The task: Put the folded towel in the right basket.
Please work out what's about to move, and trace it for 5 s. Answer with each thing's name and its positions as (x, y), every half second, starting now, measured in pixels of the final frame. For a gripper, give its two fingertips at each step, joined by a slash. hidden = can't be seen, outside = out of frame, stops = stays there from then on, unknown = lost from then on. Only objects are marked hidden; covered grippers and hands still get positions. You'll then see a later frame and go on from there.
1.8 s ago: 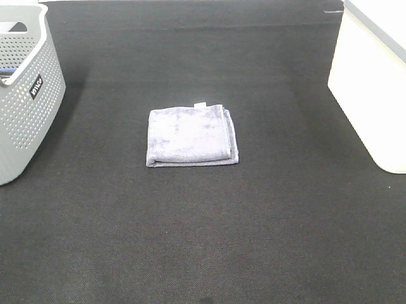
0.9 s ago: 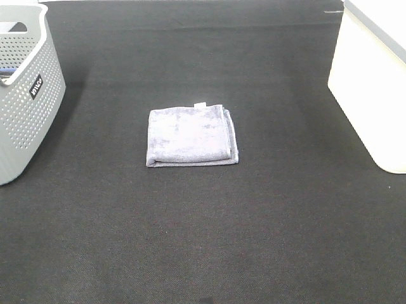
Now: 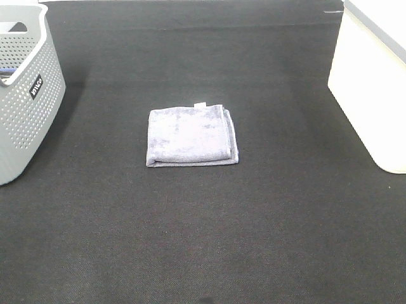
black robot gripper: outside outside outside outside outside outside outside (287, 31)/(326, 32) (256, 79)/(290, 85) (236, 112)/(266, 122) (225, 122)/(250, 134)

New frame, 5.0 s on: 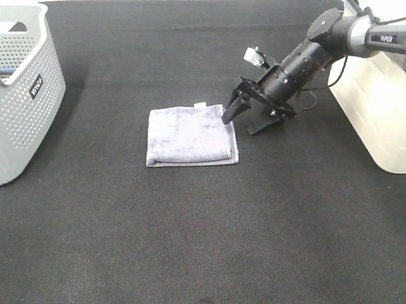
folded lavender towel: (192, 136) (191, 136) (202, 122) (257, 52) (323, 36) (390, 36) hidden hidden hidden hidden hidden
black robot gripper: (225, 122)/(250, 134) (214, 131)/(231, 132) (219, 106)/(232, 105) outside outside outside outside outside outside outside outside

